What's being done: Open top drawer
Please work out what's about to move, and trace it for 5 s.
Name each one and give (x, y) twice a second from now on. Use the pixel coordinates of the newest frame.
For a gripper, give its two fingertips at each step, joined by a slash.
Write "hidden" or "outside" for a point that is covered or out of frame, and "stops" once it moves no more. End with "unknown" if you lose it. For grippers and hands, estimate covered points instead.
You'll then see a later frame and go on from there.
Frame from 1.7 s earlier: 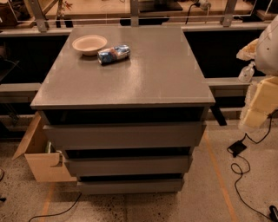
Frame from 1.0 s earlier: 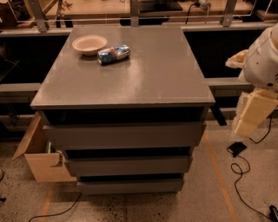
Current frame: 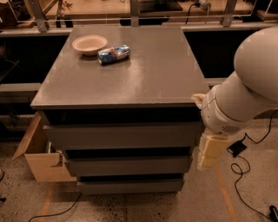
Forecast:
gray top drawer: (125, 133) (125, 133) (125, 133) (125, 133) (125, 133) (125, 133) (125, 133) (125, 133) (125, 134) (124, 137) (124, 139)
robot gripper with tan fingers: (192, 97)/(204, 167) (185, 104)/(196, 171) (178, 112)/(187, 176) (170, 116)/(179, 176) (164, 117)/(173, 172) (160, 115)/(168, 167) (156, 113)/(162, 162) (154, 116)/(159, 160) (154, 120)/(156, 153) (155, 125)/(156, 147) (156, 131)/(157, 148)

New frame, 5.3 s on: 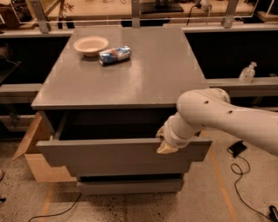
gray top drawer: (124, 141) (124, 144) (124, 145) (124, 145) (124, 145) (124, 145) (124, 145) (124, 145) (124, 150) (124, 155) (124, 157)
robot gripper with tan fingers: (157, 135)/(159, 151) (162, 140)/(164, 156) (163, 143)/(165, 158) (163, 143)/(166, 161) (164, 143)/(169, 166) (165, 129)/(173, 179) (166, 127)/(175, 182) (169, 138)/(175, 179) (174, 152)/(178, 177) (179, 162)/(182, 179) (181, 165)/(184, 183)

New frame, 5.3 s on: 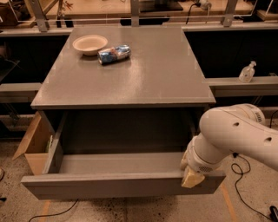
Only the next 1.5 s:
robot gripper with tan fingers: (182, 167)/(185, 186) (185, 158)/(189, 188) (188, 149)/(193, 190) (190, 143)/(195, 192)

